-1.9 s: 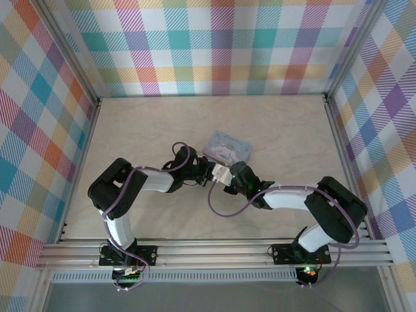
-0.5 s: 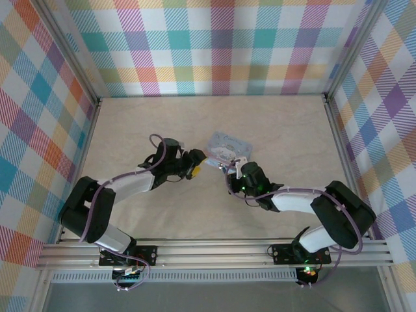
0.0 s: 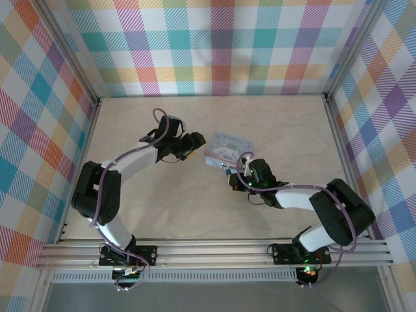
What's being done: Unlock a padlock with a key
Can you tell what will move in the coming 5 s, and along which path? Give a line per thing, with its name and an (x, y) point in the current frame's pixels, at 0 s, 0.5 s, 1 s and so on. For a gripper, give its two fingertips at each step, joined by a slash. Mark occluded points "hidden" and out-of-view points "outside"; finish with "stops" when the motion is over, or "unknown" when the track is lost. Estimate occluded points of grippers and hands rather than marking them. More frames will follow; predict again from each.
robot's left gripper: (194, 149)/(204, 142) (199, 147)/(210, 143) (205, 148)/(215, 145) (203, 151)/(212, 149) (198, 159)/(208, 156) stops
robot's right gripper: (231, 176)/(232, 176) (232, 177)/(232, 177) (234, 179)/(237, 180) (236, 174)/(244, 176) (234, 155)/(242, 156) (234, 165)/(241, 164) (229, 170)/(235, 169) (226, 166)/(232, 165) stops

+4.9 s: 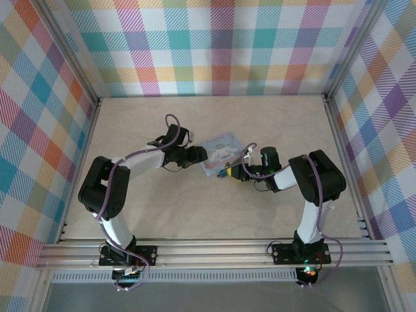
small blue padlock with key: (223, 173) (223, 173) (223, 173) (223, 174) (225, 174) (230, 171) (234, 168) (239, 172) (243, 187) (244, 195) (243, 202)
robot's left gripper: (197, 160)/(206, 158) (197, 160)/(206, 158) (197, 160)/(206, 158) (197, 161)/(206, 158) (196, 161)/(206, 158) (196, 161)/(206, 158) (195, 161)/(205, 158) (184, 154)/(198, 150) (160, 148)/(179, 143) (146, 148)/(167, 142) (146, 148)/(167, 142)
robot's right gripper: (229, 168)/(230, 168) (227, 167)/(231, 166) (226, 166)/(229, 165) (227, 166)/(228, 166) (229, 167)/(229, 167) (232, 164)/(232, 164) (239, 159)/(239, 159) (246, 158)/(246, 158) (249, 177)/(249, 177) (249, 199)/(249, 199) (246, 199)/(246, 199)

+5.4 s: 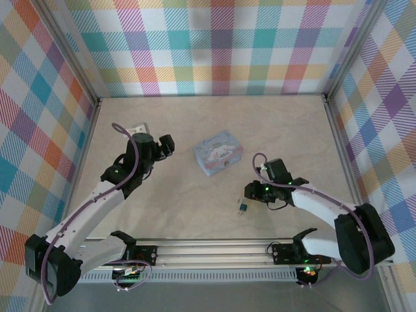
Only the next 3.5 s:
robot's left gripper: (143, 144)/(165, 137) (129, 137)/(153, 130) (116, 151)/(140, 142) (125, 152)/(148, 147) (131, 145)/(155, 144) (132, 140)/(155, 141) (131, 147)/(154, 147) (134, 157)/(156, 157)
robot's right gripper: (246, 191)/(252, 192) (264, 156)/(283, 157) (284, 159)/(307, 162) (279, 152)/(301, 153) (280, 147)/(302, 149) stops

